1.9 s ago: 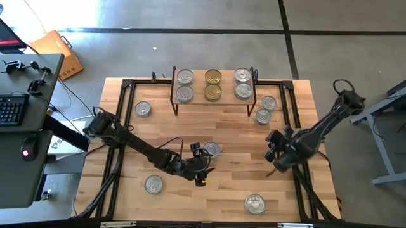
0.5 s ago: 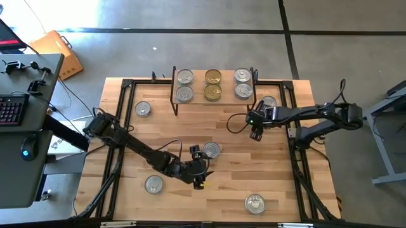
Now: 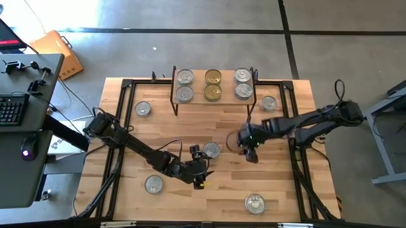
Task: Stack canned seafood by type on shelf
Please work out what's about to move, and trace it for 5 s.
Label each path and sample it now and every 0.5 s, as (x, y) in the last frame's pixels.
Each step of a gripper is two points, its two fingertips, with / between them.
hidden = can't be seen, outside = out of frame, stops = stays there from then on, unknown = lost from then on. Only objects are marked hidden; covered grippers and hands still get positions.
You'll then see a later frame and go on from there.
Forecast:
green-label can with silver lid: (248, 132) (246, 136) (240, 145) (226, 161) (220, 168) (220, 166) (219, 167) (219, 167) (219, 162) (218, 157) (216, 127)
robot's left gripper: (212, 159)/(214, 171) (212, 160)/(213, 171) (211, 163)/(211, 174) (214, 169)/(210, 179) (214, 169)/(210, 177) (213, 173)/(213, 173) (215, 177)/(215, 177) (220, 174)/(220, 174) (221, 173)/(221, 173) (203, 157)/(203, 157) (199, 147)/(199, 147)
robot's right gripper: (239, 154)/(238, 146) (245, 148)/(246, 140) (239, 150)/(239, 150) (223, 172)/(223, 172) (222, 183)/(222, 183) (225, 188)/(225, 188) (228, 185)/(227, 179) (227, 178)/(224, 167) (224, 175)/(223, 168) (226, 175)/(226, 170) (218, 134)/(218, 130)

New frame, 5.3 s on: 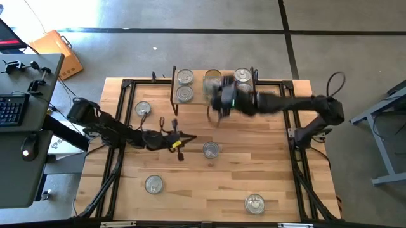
green-label can with silver lid: (213, 85) (213, 82) (213, 78) (213, 75) stops
robot's left gripper: (197, 137)/(197, 137) (183, 123)/(183, 123) (183, 133)/(183, 133) (183, 135)/(183, 135) (183, 136)/(183, 136) (183, 137)/(183, 137) (185, 148)/(185, 148) (189, 156)/(189, 156) (190, 164)/(190, 164) (152, 173)/(152, 173) (161, 177)/(161, 177)
robot's right gripper: (214, 94)/(214, 89) (216, 75)/(216, 70) (216, 82)/(216, 77) (215, 80)/(216, 73) (214, 82)/(214, 75) (216, 102)/(217, 94) (245, 165)/(245, 157) (258, 168)/(258, 162) (232, 170)/(230, 165) (233, 160)/(233, 154) (231, 158)/(232, 153)

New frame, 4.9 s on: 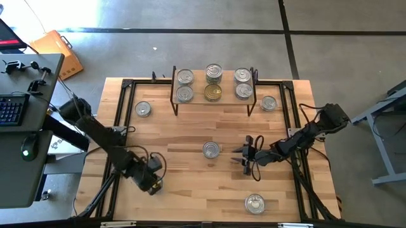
blue-label can with silver lid: (154, 184) hidden (180, 158) (184, 159) (188, 161) (188, 160) (191, 160) (192, 157) (193, 154) (191, 151) (195, 148)
robot's left gripper: (157, 179)/(157, 179) (180, 156)/(180, 156) (178, 166)/(177, 167) (179, 160)/(179, 164) (190, 165)/(190, 165) (185, 167)/(184, 170) (188, 167)/(188, 168) (193, 164)/(193, 164) (194, 158)/(194, 158) (192, 157)/(192, 157) (181, 156)/(181, 156)
robot's right gripper: (231, 158)/(232, 153) (230, 158)/(231, 152) (230, 156)/(231, 151) (229, 157)/(230, 151) (216, 164)/(215, 157) (212, 159)/(211, 149) (214, 163)/(211, 154) (213, 157)/(210, 147) (204, 160)/(200, 149) (195, 153)/(192, 145) (198, 153)/(197, 148)

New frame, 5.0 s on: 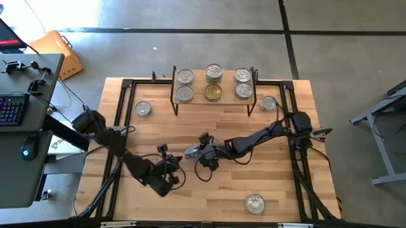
blue-label can with silver lid: (193, 152) (225, 96) hidden hidden hidden hidden (244, 72) stops
robot's left gripper: (182, 156)/(182, 156) (177, 152)/(177, 152) (178, 150)/(178, 150) (179, 151)/(179, 151) (180, 151)/(180, 152) (180, 152)/(180, 152) (181, 152)/(181, 152) (192, 157)/(192, 157) (201, 155)/(201, 155) (198, 152)/(198, 152) (167, 139)/(167, 139)
robot's right gripper: (197, 154)/(196, 149) (229, 103)/(231, 98) (244, 72)/(245, 67) (247, 75)/(248, 70) (247, 81)/(250, 72) (238, 84)/(241, 75) (224, 146)/(222, 136) (230, 163)/(229, 152) (228, 156)/(228, 146) stops

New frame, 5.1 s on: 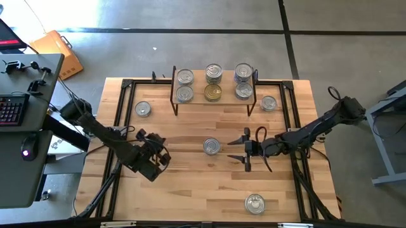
wide silver can: (254, 204) (254, 204) (253, 202) (250, 198) (232, 172) (221, 156) (223, 158) (225, 165) (217, 163) (202, 158) (199, 157)
robot's left gripper: (165, 138)/(166, 138) (174, 141)/(175, 142) (189, 147)/(189, 148) (191, 148)/(191, 148) (204, 154)/(205, 155) (212, 161)/(212, 161) (213, 157)/(214, 158) (211, 157)/(211, 158) (216, 163)/(216, 164) (205, 154)/(205, 155) (195, 166)/(194, 168)
robot's right gripper: (227, 155)/(228, 145) (231, 161)/(230, 151) (262, 206)/(258, 201) (245, 193)/(245, 193) (241, 154)/(241, 154) (232, 142)/(232, 142) (229, 157)/(229, 157) (229, 153)/(229, 153) (228, 167)/(228, 167) (221, 167)/(221, 167) (220, 164)/(220, 164)

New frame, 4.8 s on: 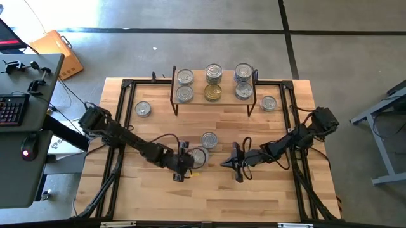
wide silver can: (199, 157) (200, 156) (203, 156) (198, 158) (196, 152) (189, 120) (185, 81) (184, 69) (185, 73) stops
robot's left gripper: (192, 161)/(192, 162) (198, 161)/(196, 166) (196, 160)/(195, 162) (196, 167)/(196, 167) (197, 161)/(197, 161) (189, 130)/(189, 130) (188, 83)/(188, 83) (185, 75)/(185, 75) (185, 77)/(185, 78) (184, 78)/(184, 78) (188, 78)/(188, 81)

